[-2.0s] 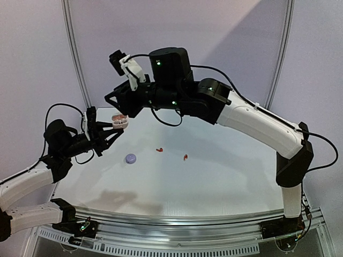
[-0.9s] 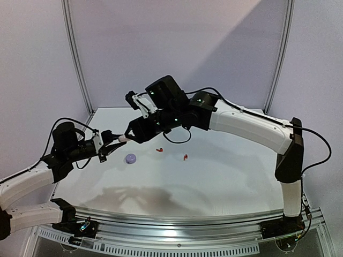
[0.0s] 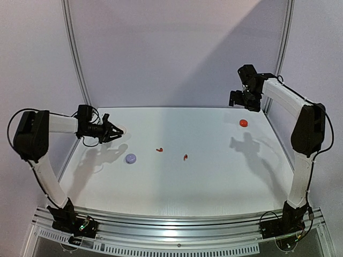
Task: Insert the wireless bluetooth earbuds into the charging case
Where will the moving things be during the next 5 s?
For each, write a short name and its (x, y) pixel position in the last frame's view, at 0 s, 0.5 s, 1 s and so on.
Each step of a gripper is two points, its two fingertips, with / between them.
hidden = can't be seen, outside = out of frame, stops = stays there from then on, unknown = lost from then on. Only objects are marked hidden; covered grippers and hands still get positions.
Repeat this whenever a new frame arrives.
pink charging case: (121, 131) (124, 146) stops
red charging case: (243, 123) (243, 123) (243, 123) (243, 123) (243, 123) (243, 122) (235, 101) (189, 59) (156, 47) (143, 58) (144, 57)
robot's left gripper: (121, 135)/(122, 132) (123, 150)/(126, 143) (119, 152)/(126, 136) (116, 153)/(125, 138) (116, 153)/(125, 137) (114, 144)/(124, 131) (105, 120)/(116, 117) (127, 68)/(140, 84) (141, 57)/(156, 72) (141, 55)/(151, 62) (144, 57)/(149, 60)
robot's right gripper: (231, 105)/(250, 109) (235, 112)/(251, 115) (238, 116)/(253, 119) (236, 117)/(249, 121) (239, 121)/(248, 124) (240, 121)/(247, 124) (233, 100)/(241, 104) (184, 53)/(192, 60) (152, 39)/(159, 48) (138, 51)/(146, 58) (139, 50)/(146, 57)

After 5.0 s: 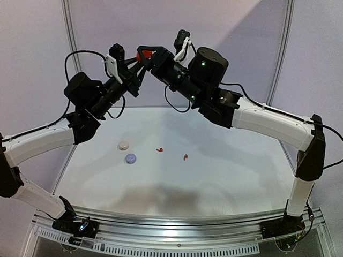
red charging case: (144, 56) (140, 67) (137, 88) (137, 120) (136, 131) (135, 130) (132, 121) (129, 110) (128, 112) (127, 114) (127, 116)
robot's left gripper: (144, 57)/(149, 60) (139, 62)/(143, 66) (142, 101)/(143, 106) (139, 129)/(137, 135) (138, 134)/(136, 139) (137, 135)/(136, 140) (131, 126)/(130, 139) (129, 116)/(128, 127) (130, 115)/(129, 123) (130, 118)/(129, 122) (129, 119)/(129, 125)
robot's right gripper: (139, 50)/(147, 56) (132, 55)/(149, 64) (157, 66)/(174, 57) (140, 125)/(149, 108) (137, 132)/(140, 124) (138, 134)/(139, 130) (135, 121)/(136, 117) (131, 114)/(133, 109) (128, 117)/(129, 113) (128, 119)/(130, 112) (127, 120)/(132, 108)

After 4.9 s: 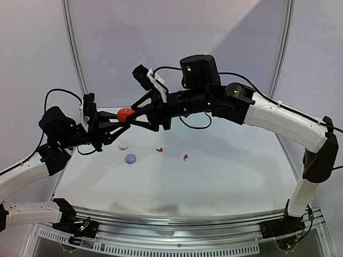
red charging case: (126, 115) (129, 120) (129, 124) (128, 123) (126, 123) (125, 123) (124, 123) (124, 123) (124, 123) (124, 123) (122, 121)
red earbud: (185, 157) (185, 157) (185, 157) (185, 157) (185, 157) (185, 157) (187, 158) (189, 158) (190, 158) (189, 158) (183, 149)
robot's left gripper: (129, 119)/(129, 125) (130, 124)/(130, 130) (131, 130)/(132, 135) (128, 128)/(129, 132) (126, 129)/(127, 132) (125, 128)/(126, 132) (125, 129)/(126, 133) (125, 130)/(126, 133) (125, 130)/(126, 133) (125, 130)/(126, 133) (124, 127)/(125, 131)
robot's right gripper: (127, 120)/(132, 108) (127, 114)/(132, 103) (121, 108)/(130, 94) (167, 84)/(182, 84) (180, 140)/(193, 139) (181, 153)/(189, 152) (183, 155)/(190, 154) (188, 158)/(195, 155) (187, 159)/(192, 157) (187, 159)/(189, 158) (182, 152)/(184, 152)

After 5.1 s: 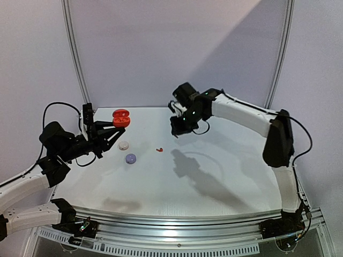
red charging case: (121, 118) (114, 104) (108, 90) (108, 90) (108, 90) (108, 90) (109, 90) (109, 91) (108, 90) stops
red earbud: (176, 135) (143, 104) (113, 76) (111, 78) (110, 83) (110, 86) (111, 88) (111, 89) (111, 88) stops
robot's left gripper: (122, 124)/(124, 128) (114, 102)/(117, 106) (111, 96)/(114, 100) (111, 96)/(114, 99) (111, 96)/(113, 99) (111, 96)/(114, 99) (112, 97)/(114, 100) (111, 96)/(114, 100) (108, 94)/(111, 98) stops
robot's right gripper: (172, 134)/(175, 133) (133, 49)/(135, 49) (112, 71)/(114, 70) (110, 73)/(112, 72) (108, 80)/(110, 79) (108, 85)/(110, 84) (109, 88)/(111, 87) (110, 86)/(111, 85) (109, 82)/(111, 81) (109, 82)/(110, 82) (109, 84)/(110, 83)

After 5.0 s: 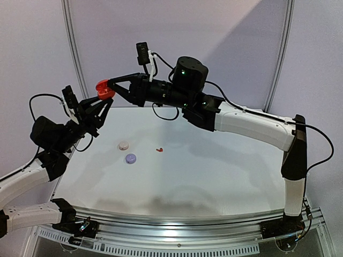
red earbud: (160, 150) (160, 150) (160, 150) (160, 150) (160, 150) (160, 150) (160, 150) (160, 152) (159, 158) hidden (160, 162)
robot's right gripper: (109, 84)/(110, 83) (109, 84)/(112, 83) (113, 79)/(120, 78) (150, 71)/(161, 75) (150, 130)/(159, 130) (150, 141)/(157, 142) (152, 144)/(158, 145) (150, 149)/(156, 149) (149, 160)/(155, 159) (152, 175)/(157, 172) (154, 150)/(160, 150)

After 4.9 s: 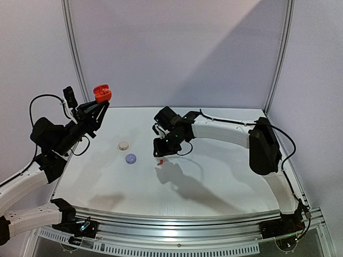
robot's right gripper: (155, 155)/(161, 154) (145, 150)/(150, 149) (151, 161)/(156, 161) (156, 165)/(160, 164) (150, 161)/(155, 160) (159, 149)/(165, 148) (160, 158)/(165, 157) (160, 161)/(164, 160) stops

